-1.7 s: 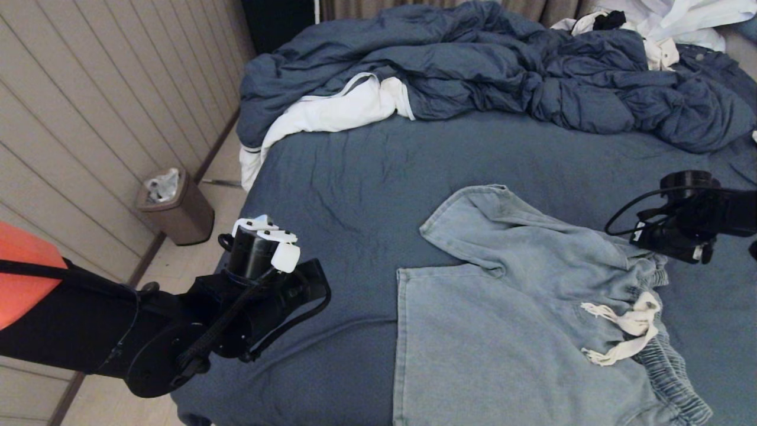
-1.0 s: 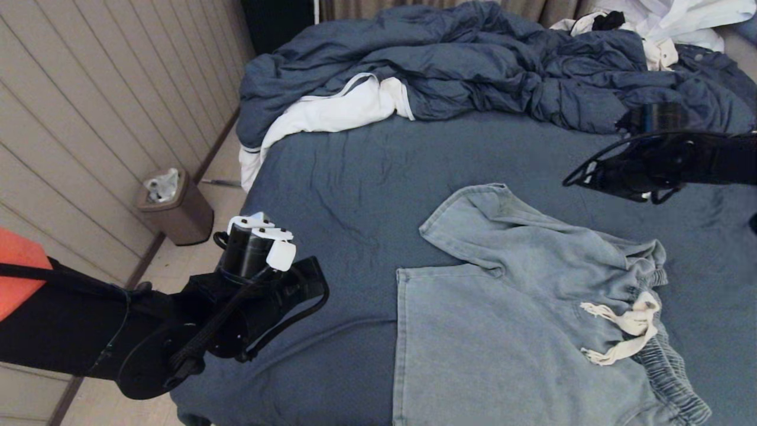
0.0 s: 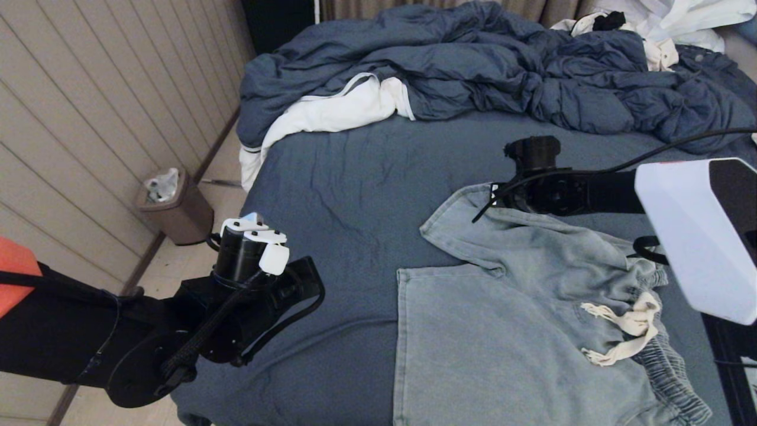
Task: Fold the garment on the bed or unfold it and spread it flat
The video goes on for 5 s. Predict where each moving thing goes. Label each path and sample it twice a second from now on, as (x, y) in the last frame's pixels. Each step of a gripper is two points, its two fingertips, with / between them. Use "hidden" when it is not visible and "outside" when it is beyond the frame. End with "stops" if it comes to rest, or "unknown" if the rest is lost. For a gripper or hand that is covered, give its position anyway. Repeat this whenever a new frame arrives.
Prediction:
robot's left gripper: (306, 272)/(307, 271) (307, 271)/(308, 271) (307, 271)/(308, 271) (309, 274)/(310, 273) (309, 274)/(311, 274) (309, 274)/(311, 274) (309, 275)/(310, 275) (311, 279)/(312, 278) (313, 282)/(314, 282) stops
robot's right gripper: (510, 197)/(511, 197) (519, 215)/(521, 215) (497, 222)/(499, 222) (506, 202)/(507, 202) (517, 181)/(519, 181) (504, 206)/(506, 206) (501, 215)/(502, 215) (500, 220)/(502, 220) (513, 204)/(514, 204) (567, 205)/(568, 205) (604, 206)/(605, 206)

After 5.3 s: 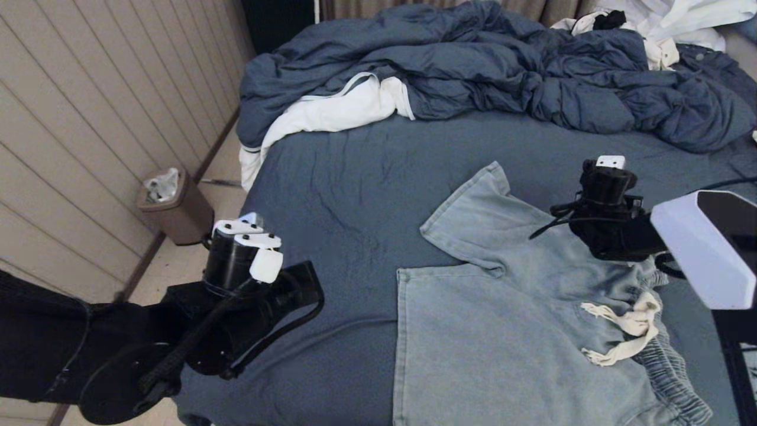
robot's left gripper: (306, 275)/(307, 274) (185, 238)/(186, 237) outside outside outside outside outside outside outside outside outside
robot's right gripper: (614, 197)/(616, 197) (619, 197)/(622, 197) (727, 281)/(730, 281) outside outside outside outside stops

